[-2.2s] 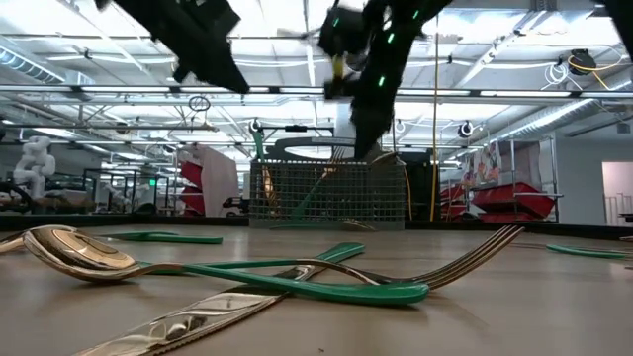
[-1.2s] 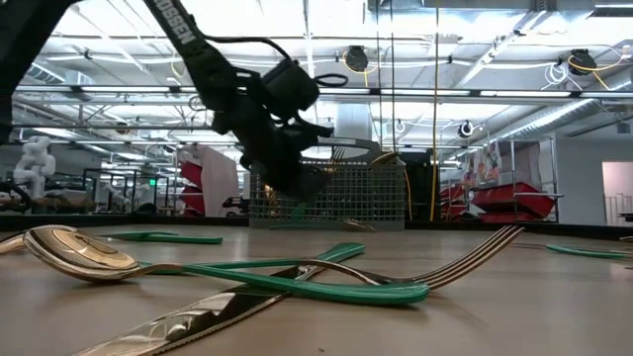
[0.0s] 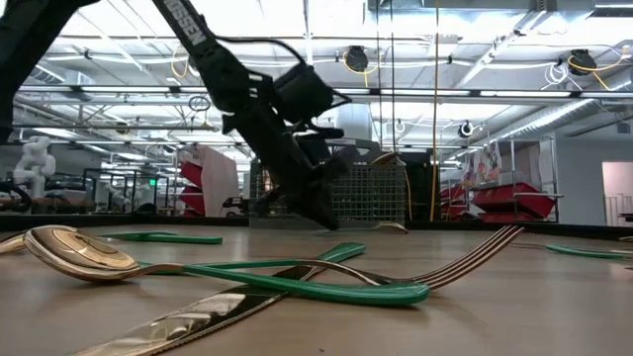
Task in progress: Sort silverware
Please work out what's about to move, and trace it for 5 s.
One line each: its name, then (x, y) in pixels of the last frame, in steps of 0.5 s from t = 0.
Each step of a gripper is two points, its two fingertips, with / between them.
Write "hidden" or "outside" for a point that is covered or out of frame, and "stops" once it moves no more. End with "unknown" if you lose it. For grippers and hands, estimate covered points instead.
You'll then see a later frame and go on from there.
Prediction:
gold spoon with green handle: (364, 228) (372, 233) (372, 233) (372, 233) (372, 233) (371, 233) (366, 214) (356, 166) (345, 118) (344, 110) (348, 128)
robot's left gripper: (332, 233)/(332, 233) (339, 159)/(339, 159) (242, 78)/(243, 77) (210, 21)/(211, 20) (202, 24)/(202, 23) (198, 30)/(198, 29) (199, 36)/(199, 35) (199, 39)/(199, 39) stops
robot's right gripper: outside (425, 37)/(424, 38) (378, 146)/(383, 151) (371, 172)/(392, 178) (362, 193)/(388, 199) (356, 240)/(382, 244) (377, 250)/(377, 250) (358, 178)/(358, 178) (363, 96)/(363, 96) (324, 101)/(324, 101) (353, 111)/(353, 111)

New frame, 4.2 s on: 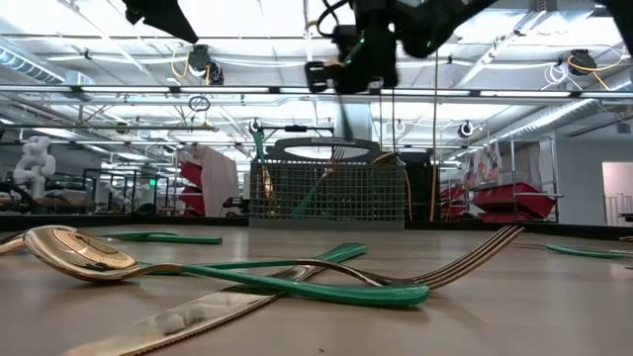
gold spoon with green handle: (341, 99) (345, 117) (349, 135) (348, 160) (343, 178) (339, 178) stops
gold knife with green handle: (629, 243) (629, 243) (629, 243) (629, 243) (629, 243) (629, 243) (629, 243) (629, 243) (629, 243) (629, 243) (620, 227)
robot's left gripper: (196, 43)/(197, 42) (196, 43)/(196, 43) (196, 44)/(197, 44) (204, 57)/(205, 57) stops
robot's right gripper: (335, 91)/(335, 91) (336, 104)/(336, 104) (348, 122)/(348, 122) (346, 143)/(350, 143) (343, 118)/(358, 121) (350, 153)/(368, 154) (338, 123)/(361, 129) (446, 131)/(475, 154) outside/(608, 160) outside/(612, 211) outside

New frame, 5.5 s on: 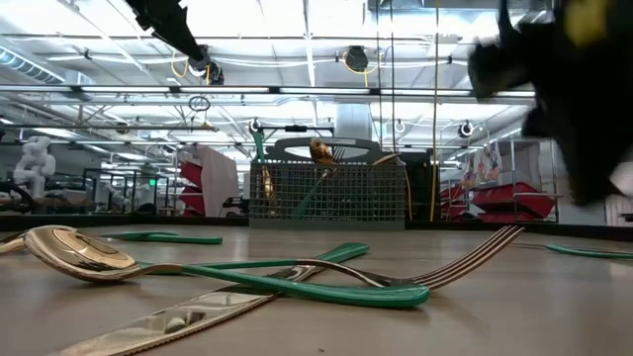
gold knife with green handle: (605, 201) (458, 149) (311, 97) (276, 120) (271, 159) (270, 183) stops
robot's right gripper: (571, 202)/(571, 202) (338, 23)/(338, 23) (280, 51)/(280, 51) (273, 102)/(273, 102) (275, 133)/(275, 133) (271, 138)/(283, 139) (290, 56)/(307, 60) (489, 87)/(512, 97) outside outside (524, 201)/(540, 231)

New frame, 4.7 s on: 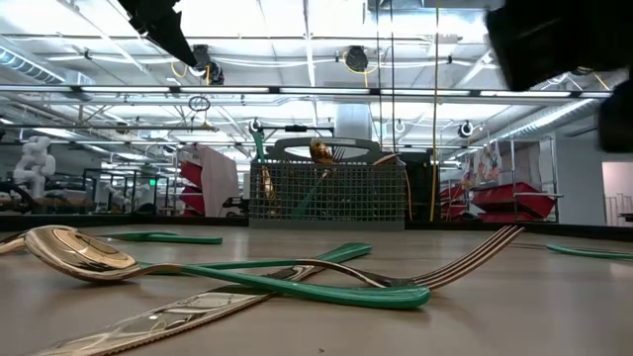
gold fork with green handle: (334, 265) (334, 265) (334, 265) (334, 265) (334, 265) (310, 235) (307, 177) (336, 77) (327, 107) (318, 136) (311, 166)
gold spoon with green handle: (220, 271) (220, 271) (220, 271) (220, 271) (220, 271) (161, 264) (112, 261) (77, 263) stops
serrated gold knife with green handle: (229, 303) (229, 303) (229, 303) (229, 303) (229, 303) (207, 293) (194, 286) stops
robot's right gripper: outside (505, 214)/(538, 256) (444, 232)/(497, 269) (461, 226)/(522, 271) (448, 245)/(503, 285) (451, 264)/(453, 264) (424, 148)/(425, 148) (388, 50)/(389, 50) (372, 54)/(372, 54) (356, 91)/(356, 91) (337, 127)/(337, 127)

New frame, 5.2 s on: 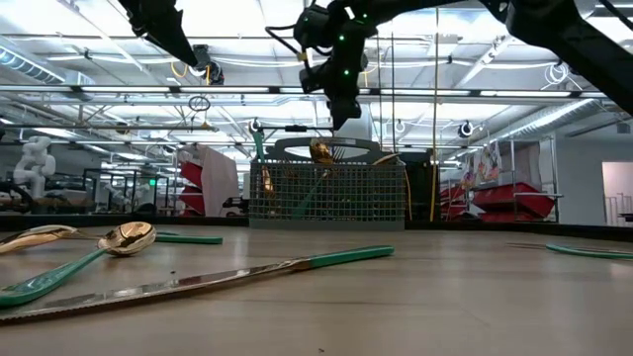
gold spoon with green handle: (83, 237) (83, 237) (83, 237) (83, 237) (83, 237) (81, 237) (109, 204) (153, 156) hidden hidden (337, 53)
robot's left gripper: (195, 66)/(195, 66) (202, 92)/(202, 92) (167, 162)/(168, 161) (117, 212)/(119, 211) (98, 220)/(108, 213) (90, 246)/(106, 243) (83, 245)/(84, 245) (245, 89)/(246, 89) outside (327, 5)/(326, 5) (340, 44)/(339, 44)
robot's right gripper: (336, 129)/(336, 125) (349, 46)/(356, 39) outside (407, 6)/(412, 3) (407, 7)/(411, 4) (405, 5)/(408, 4) (404, 5)/(407, 4) (405, 12)/(411, 13) (406, 15)/(412, 18) stops

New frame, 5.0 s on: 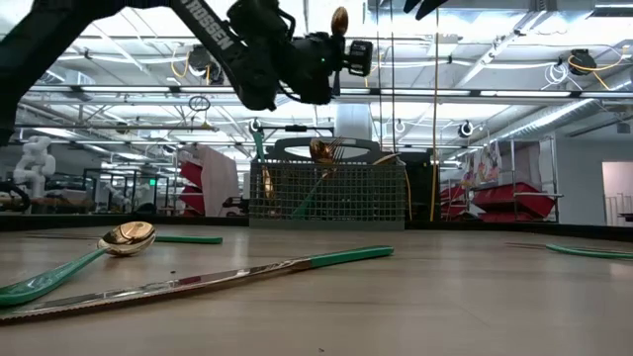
gold spoon with green handle: (337, 53) (351, 61) (379, 57) (375, 77) (371, 96) (366, 114) (359, 127) (355, 139) (353, 166) (353, 189) (352, 191)
robot's left gripper: (340, 44)/(339, 44) (354, 52)/(353, 52) (383, 47)/(382, 46) (387, 49)/(386, 48) (377, 83)/(376, 83) (367, 103)/(366, 102) (367, 116)/(366, 115) (362, 133)/(361, 133) (364, 132)/(359, 129) (366, 131)/(355, 124) (389, 52)/(375, 42)
robot's right gripper: (404, 14)/(415, 20) (406, 15)/(417, 21) (415, 21)/(426, 21) (431, 33)/(441, 32) stops

